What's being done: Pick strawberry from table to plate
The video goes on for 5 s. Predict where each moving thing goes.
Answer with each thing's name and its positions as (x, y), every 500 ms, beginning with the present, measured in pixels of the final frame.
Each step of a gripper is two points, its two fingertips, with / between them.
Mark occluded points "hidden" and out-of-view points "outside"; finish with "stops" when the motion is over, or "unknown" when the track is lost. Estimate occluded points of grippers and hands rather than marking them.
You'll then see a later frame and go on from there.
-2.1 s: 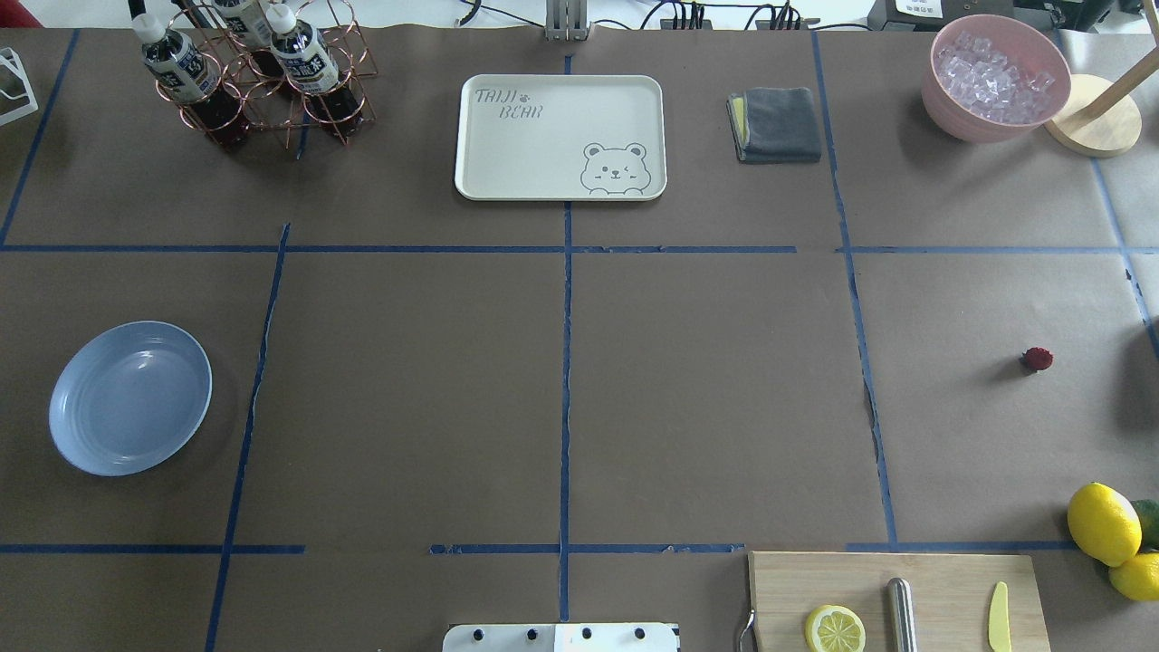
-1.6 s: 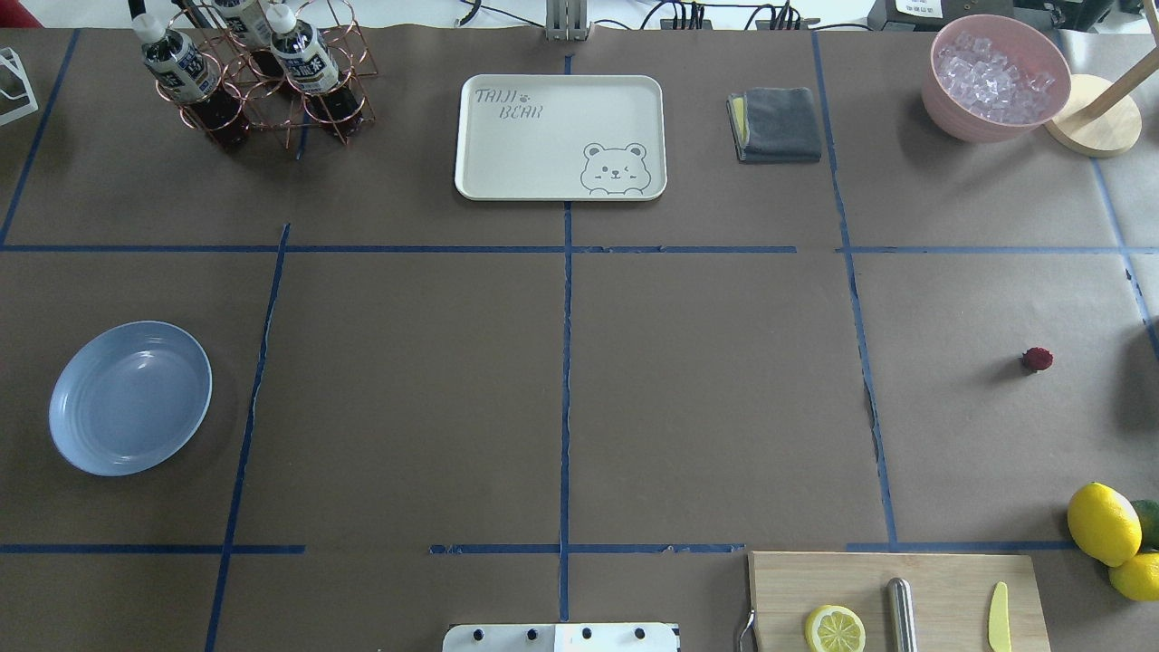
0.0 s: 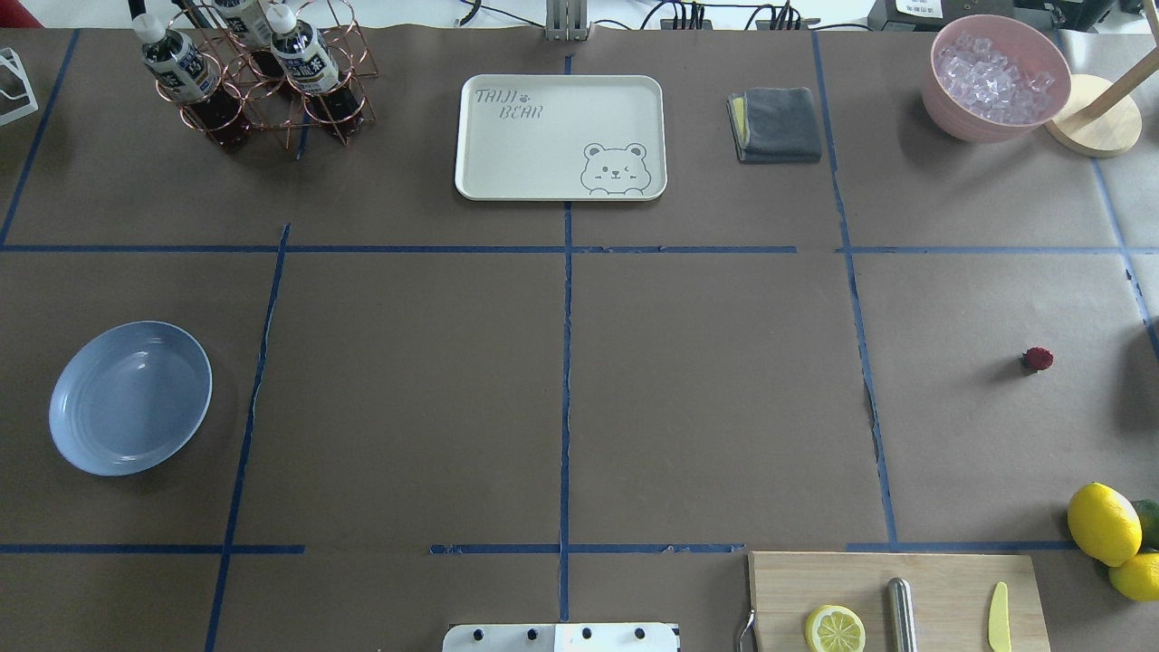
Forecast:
blue plate: (130, 398) (130, 398) (131, 398) (137, 400) (236, 374) (361, 347) (548, 374) (566, 395) stops
robot's left gripper: outside (13, 313)/(55, 336) (55, 353)/(86, 368) (78, 367)/(92, 373) (131, 358)/(133, 359) (300, 323)/(303, 324) (473, 355)/(476, 355) (494, 376)/(497, 376) (449, 340)/(490, 349) (252, 191)/(315, 222) outside

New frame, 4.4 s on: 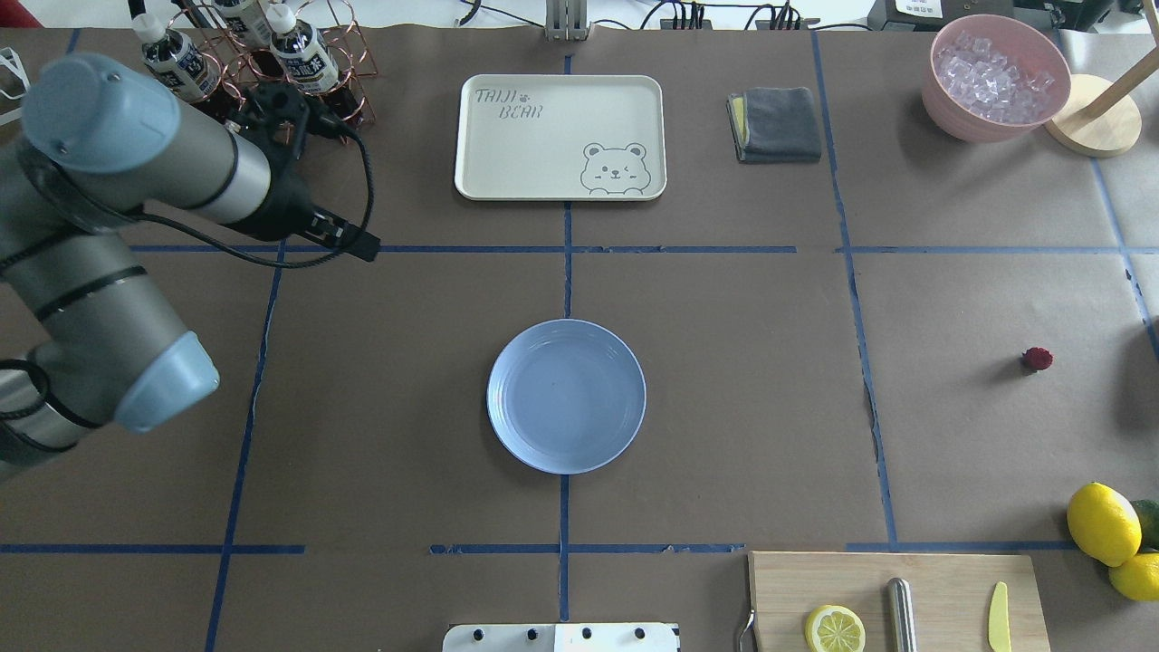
red strawberry: (1036, 359) (1036, 359) (1036, 359) (1036, 359) (1036, 359) (1036, 359) hidden hidden hidden (924, 302) hidden
robot's left gripper: (310, 225)/(371, 253) outside/(62, 145) outside outside outside outside outside outside outside stops
robot's right gripper: outside outside outside outside (1116, 352)/outside (1026, 336)/(1083, 323) (1009, 353)/(1061, 339) (1011, 362)/(1044, 353) (984, 338)/(1004, 332) (866, 297)/(889, 294) (682, 323)/(708, 323)

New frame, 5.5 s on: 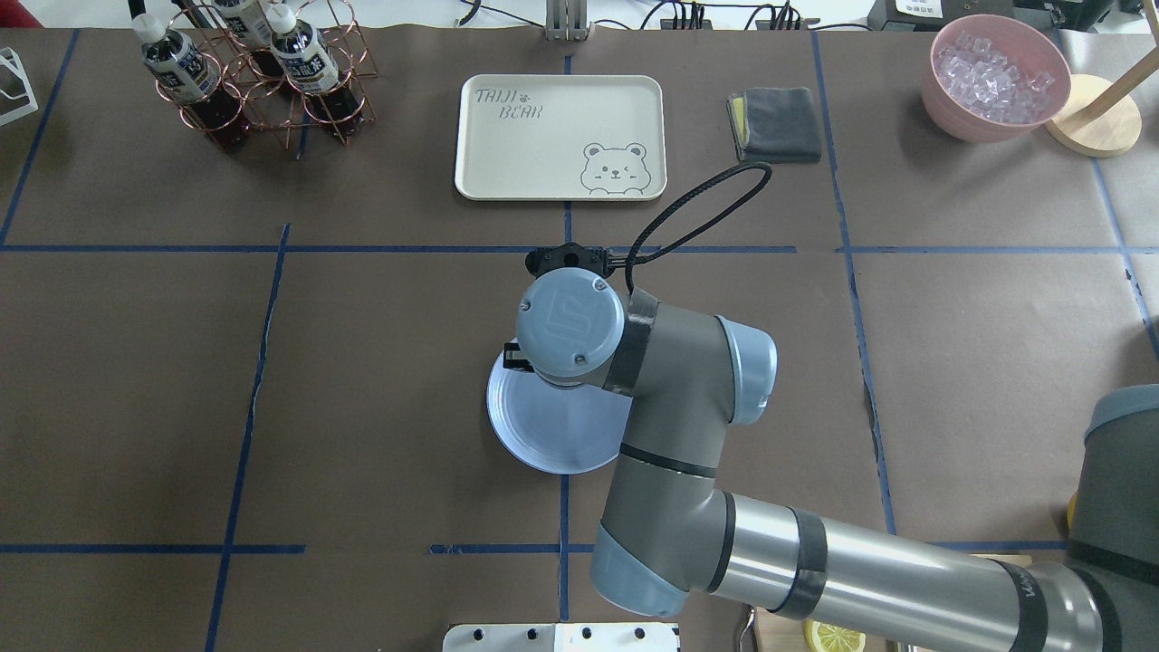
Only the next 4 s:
robot's right gripper: (553, 369)/(578, 370) (540, 389)/(564, 389) (551, 389)/(575, 389) (530, 370)/(591, 370) (629, 269)/(700, 262) (959, 219)/(1021, 192) outside outside outside

